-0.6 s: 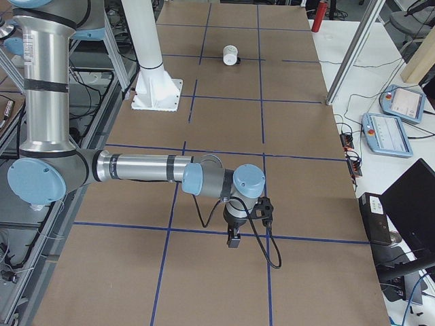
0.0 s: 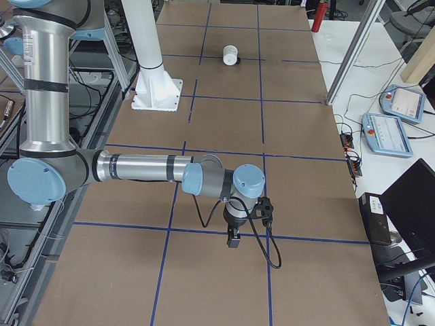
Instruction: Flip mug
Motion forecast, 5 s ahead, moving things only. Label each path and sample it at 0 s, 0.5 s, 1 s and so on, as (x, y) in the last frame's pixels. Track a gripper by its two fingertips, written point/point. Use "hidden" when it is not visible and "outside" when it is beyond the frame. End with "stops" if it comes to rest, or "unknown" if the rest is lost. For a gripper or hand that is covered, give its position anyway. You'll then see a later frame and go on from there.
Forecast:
white mug: (230, 56) (230, 56) (230, 56) (230, 56) (230, 56) (230, 56) (230, 56) (232, 57) (238, 63) (245, 69) (249, 76)
right gripper: outside outside (247, 15)/(247, 12) (240, 26)/(239, 23) (234, 37)/(234, 33) (233, 43)/(233, 40) (233, 49)/(232, 47) (234, 53)/(234, 51) (241, 59)/(240, 57) (249, 66)/(248, 64) (254, 73)/(253, 72)

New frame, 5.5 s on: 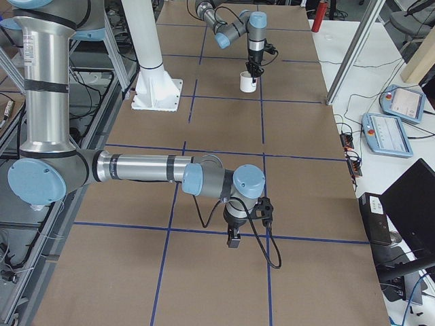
white mug: (248, 82) (242, 86) (235, 90) (232, 92) stops
right gripper: (255, 82)/(253, 80) (249, 87)/(246, 84) (243, 92)/(239, 88) (239, 87)/(233, 81) (238, 78)/(230, 71) outside outside outside outside outside outside

